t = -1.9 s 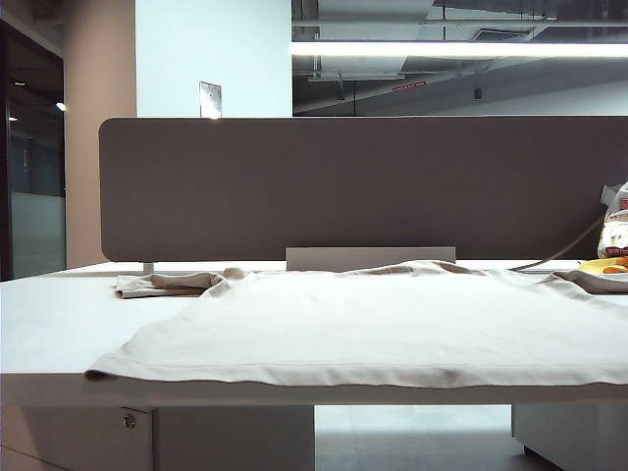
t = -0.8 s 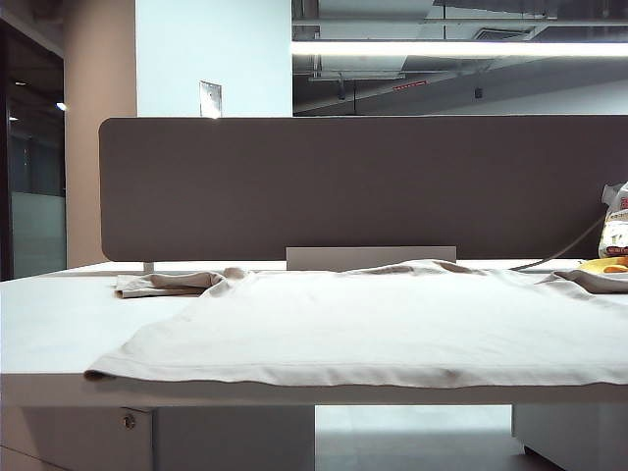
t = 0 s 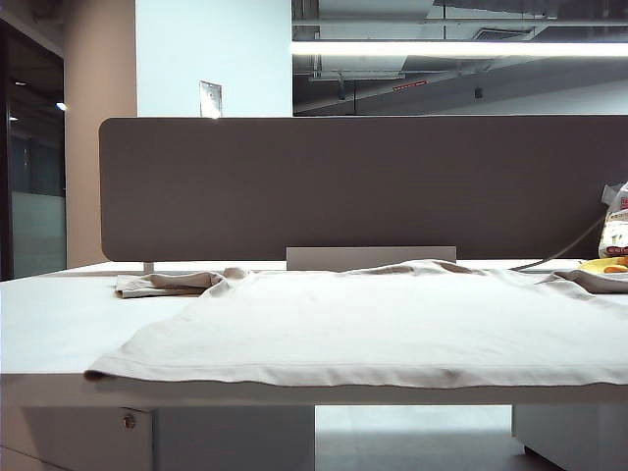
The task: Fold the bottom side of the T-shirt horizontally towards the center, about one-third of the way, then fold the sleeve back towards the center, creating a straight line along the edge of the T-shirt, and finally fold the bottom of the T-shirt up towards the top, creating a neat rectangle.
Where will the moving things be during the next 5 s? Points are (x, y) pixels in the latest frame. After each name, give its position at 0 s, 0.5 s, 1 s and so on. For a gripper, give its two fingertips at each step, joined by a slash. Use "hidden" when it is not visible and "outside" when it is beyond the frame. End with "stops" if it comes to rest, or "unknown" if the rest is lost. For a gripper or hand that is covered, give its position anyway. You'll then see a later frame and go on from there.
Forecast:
light beige T-shirt: (385, 327) (385, 327) (385, 327) (385, 327) (385, 327) (385, 327) (385, 327) (385, 327) (387, 321) (388, 304) (384, 288)
robot's left gripper: outside (8, 280)/(13, 277) (49, 314)/(77, 295) (75, 325)/(106, 299) (75, 354)/(126, 307) (63, 418)/(129, 361) (89, 399)/(152, 344) (116, 384)/(135, 367) (148, 351)/(151, 348) (181, 273)/(184, 270) (187, 218)/(189, 216)

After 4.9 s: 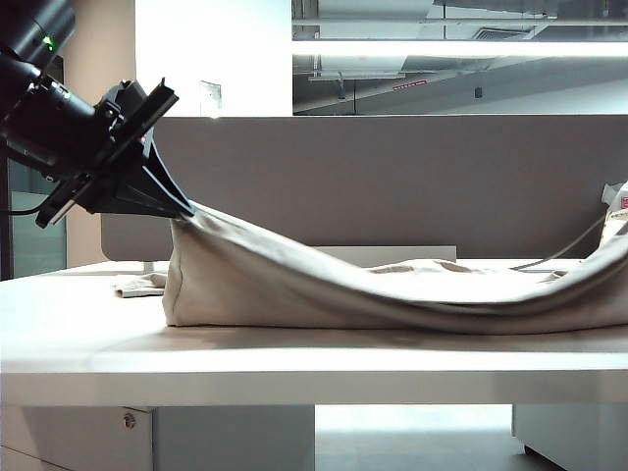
light beige T-shirt: (383, 288) (396, 286) (398, 276) (394, 290) (392, 293) (392, 293) (392, 293) (392, 293) (392, 294) (389, 299) (380, 310)
robot's left gripper: (189, 216)/(191, 214) (195, 243)/(197, 241) (202, 225)/(204, 224) (198, 245)/(216, 237) (154, 277)/(212, 254) (156, 301)/(211, 277) (180, 300)/(225, 281) (188, 306)/(216, 295) (201, 301)/(203, 300) (183, 299)/(185, 298) (123, 339)/(126, 338)
robot's right gripper: outside (623, 210)/(626, 214) (611, 211)/(614, 214) (577, 200)/(615, 242) (598, 224)/(624, 254) (612, 254)/outside (612, 275)/outside (620, 299)/outside (624, 304)/(626, 306) (624, 276)/(626, 278) outside

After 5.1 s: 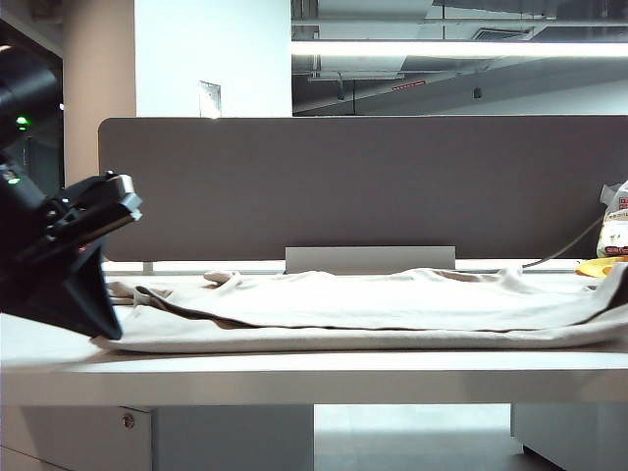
light beige T-shirt: (378, 312) (365, 325) (359, 335) stops
robot's left gripper: (116, 339)/(118, 338) (69, 346)/(72, 345) (56, 341)/(61, 339) (27, 322)/(107, 292) (96, 263)/(163, 242) (88, 263)/(152, 242) (89, 281)/(144, 260) (93, 274)/(144, 257) (49, 284)/(104, 272) (64, 306)/(105, 297) (93, 303)/(95, 303)

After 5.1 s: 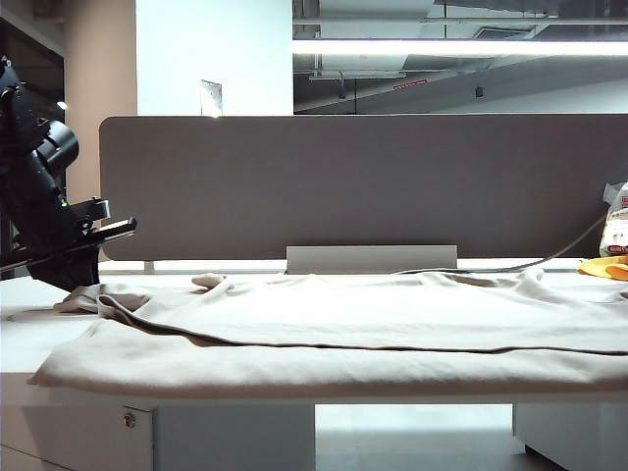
robot's left gripper: (95, 302)/(98, 301) (160, 263)/(162, 263) (222, 259)/(224, 258) (252, 255)/(254, 254) (245, 260)/(289, 238) (255, 252)/(299, 226) (255, 250)/(277, 239) (225, 210)/(232, 206) (172, 220)/(182, 216) (152, 263)/(163, 259) (99, 288)/(111, 283)
robot's right gripper: outside outside (573, 233)/(576, 235) (502, 234)/(505, 236) (467, 226)/(501, 256) (428, 200)/(463, 246) (464, 227)/(471, 234) (492, 214)/(499, 220) (571, 248)/(580, 256) (601, 238)/(611, 246) outside

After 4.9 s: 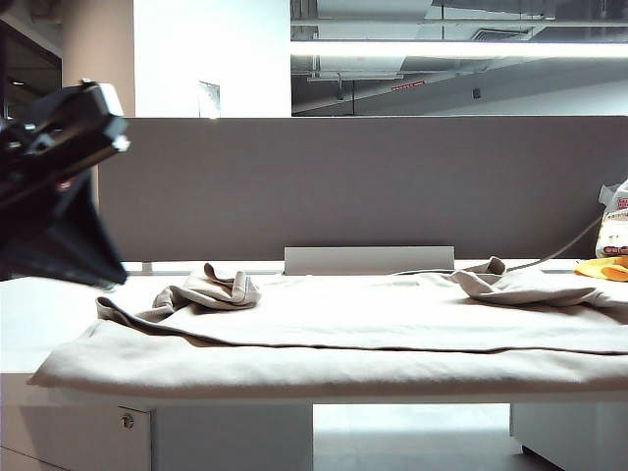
light beige T-shirt: (359, 336) (359, 336) (359, 336) (359, 336) (359, 336) (359, 336) (360, 335) (365, 334) (374, 331) (369, 311) (370, 266)
robot's left gripper: (113, 281)/(125, 277) (71, 301)/(106, 288) (29, 338)/(94, 316) (13, 350)/(93, 317) (16, 403)/(89, 373) (59, 402)/(128, 368) (64, 393)/(125, 364) (88, 380)/(94, 378) (115, 339)/(118, 337) (146, 275)/(149, 274) (128, 211)/(130, 210)

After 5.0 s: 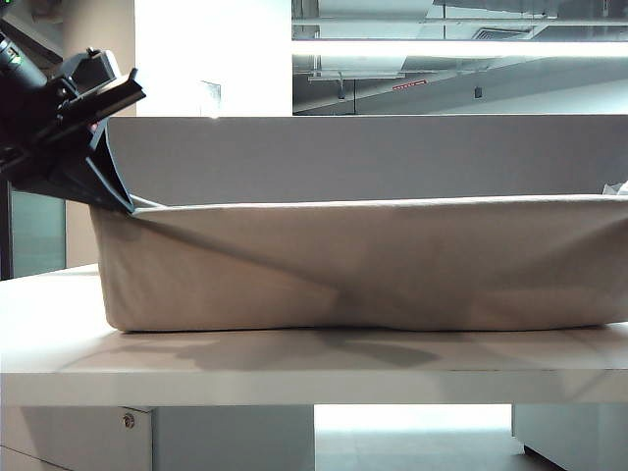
light beige T-shirt: (370, 265) (377, 268) (385, 261) (389, 256) (394, 267) (383, 287) stops
robot's left gripper: (128, 210)/(130, 209) (175, 204)/(177, 204) (199, 194)/(201, 194) (198, 203)/(199, 202) (211, 231)/(213, 231) (182, 230)/(236, 224) (175, 203)/(193, 200) (152, 160)/(154, 160) (88, 155)/(91, 155) outside outside
robot's right gripper: outside (596, 189)/(599, 192) (573, 177)/(575, 180) (557, 191)/(560, 193) (549, 209)/(552, 211) (528, 184)/(572, 222) (552, 195)/(552, 196) (572, 174)/(574, 176) (579, 199)/(582, 200) outside outside

